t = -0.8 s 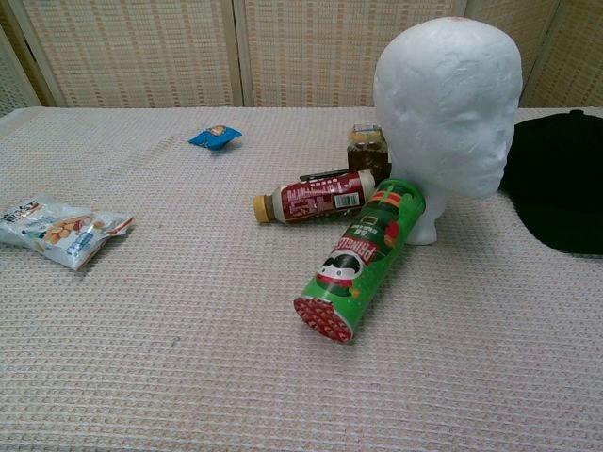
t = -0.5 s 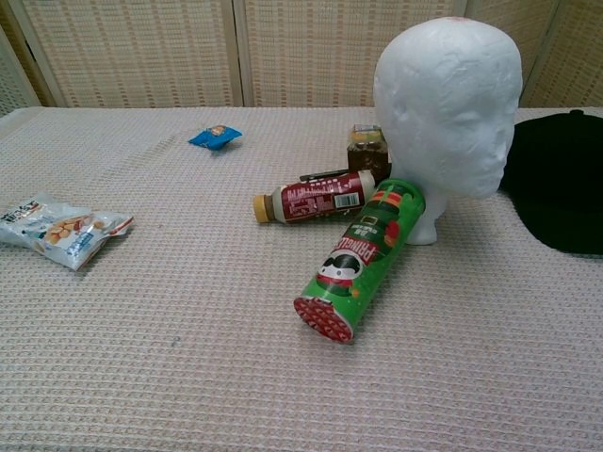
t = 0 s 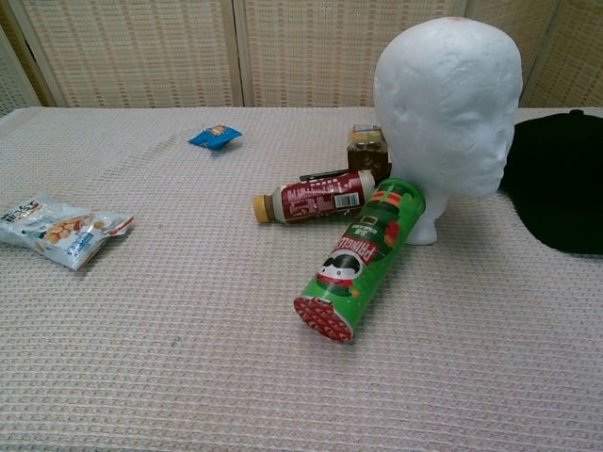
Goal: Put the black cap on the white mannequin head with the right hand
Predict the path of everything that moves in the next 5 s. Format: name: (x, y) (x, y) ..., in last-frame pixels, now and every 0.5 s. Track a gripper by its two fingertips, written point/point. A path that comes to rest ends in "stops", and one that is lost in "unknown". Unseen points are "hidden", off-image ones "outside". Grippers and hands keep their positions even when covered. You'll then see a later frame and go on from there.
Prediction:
black baseball cap: (577, 181) (577, 181) (577, 181) (577, 180) (578, 178) (577, 175) (575, 169) (572, 166) (576, 149) (581, 129) (582, 78)
right gripper: outside outside outside outside (598, 239)/(598, 253) (595, 234)/(595, 247) (592, 221)/(593, 234) (593, 209)/(594, 222) outside outside outside

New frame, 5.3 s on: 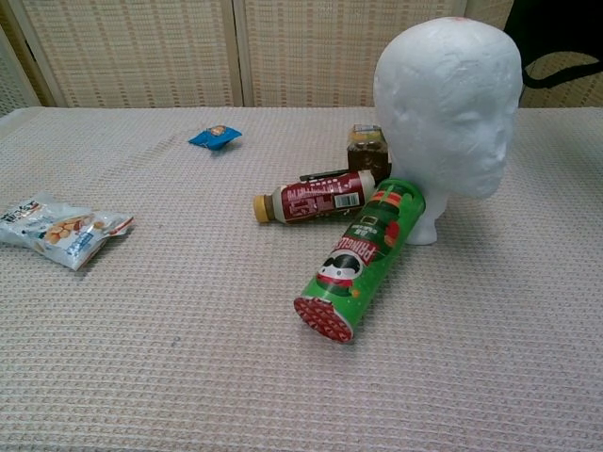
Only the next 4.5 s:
black baseball cap: (578, 19) (454, 0) (415, 0) (422, 13) (451, 28) (453, 61) (462, 80) (467, 90) stops
right gripper: outside outside outside outside (560, 5)/(565, 11) (562, 46)/(568, 59) (574, 82)/(576, 97) (601, 61)/(595, 167) outside outside

